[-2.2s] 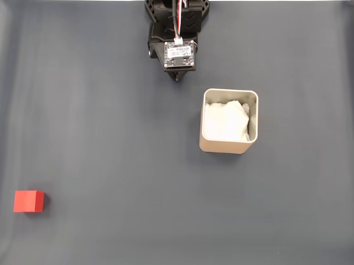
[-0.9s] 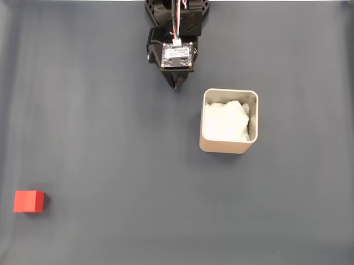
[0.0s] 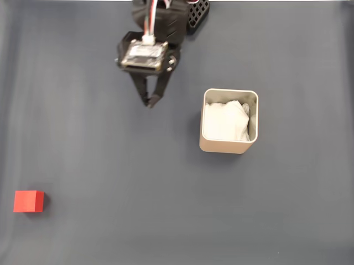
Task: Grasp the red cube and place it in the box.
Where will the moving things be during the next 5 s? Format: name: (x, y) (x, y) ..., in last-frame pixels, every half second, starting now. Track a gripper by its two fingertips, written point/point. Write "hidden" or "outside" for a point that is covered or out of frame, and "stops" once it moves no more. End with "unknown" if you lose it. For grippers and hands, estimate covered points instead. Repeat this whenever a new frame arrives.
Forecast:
black robot gripper: (147, 106)/(150, 107) (100, 114)/(104, 116) (53, 123)/(56, 128) (18, 135)/(21, 139) (5, 143)/(8, 146) (9, 151)/(13, 156) (21, 157)/(33, 168) (20, 165)/(45, 185) (19, 173)/(52, 198) (16, 179)/(51, 204) (13, 184)/(50, 210)

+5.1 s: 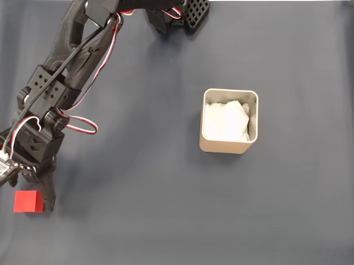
red cube: (29, 202) (29, 202) (29, 202) (26, 201) (21, 200) (22, 197) (32, 184) (51, 162) (74, 151) (112, 139) (153, 121)
black robot gripper: (13, 186)/(49, 211) (14, 190)/(52, 215) (14, 194)/(54, 217) (14, 195)/(48, 216) (14, 195)/(36, 211) (16, 194)/(36, 209) (25, 181)/(47, 195) (44, 160)/(67, 172) (65, 149)/(91, 163) (100, 139)/(130, 150) (139, 124)/(172, 129)

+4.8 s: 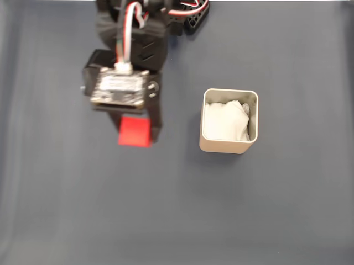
red cube: (135, 131) (181, 105) (212, 94) (229, 88) (225, 108) (223, 113) (226, 111) (229, 110) (231, 118) (227, 127) (223, 128)
black robot gripper: (121, 132)/(154, 142) (166, 112)/(199, 109) (196, 103)/(228, 97) (213, 99)/(243, 89) (210, 116)/(238, 107) (207, 121)/(236, 110) (211, 119)/(239, 108) (213, 118)/(242, 107) (216, 120)/(259, 105) (216, 121)/(281, 101) (212, 121)/(263, 105)

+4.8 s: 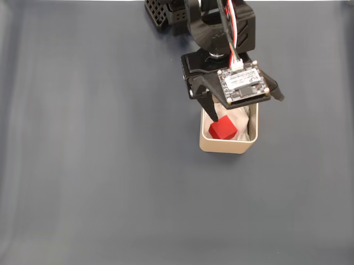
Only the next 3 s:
black robot gripper: (216, 121)/(283, 100) (205, 122)/(234, 114) (189, 116)/(193, 116) (173, 99)/(178, 100) (169, 88)/(174, 89) (169, 84)/(171, 85) (170, 82)/(172, 83)

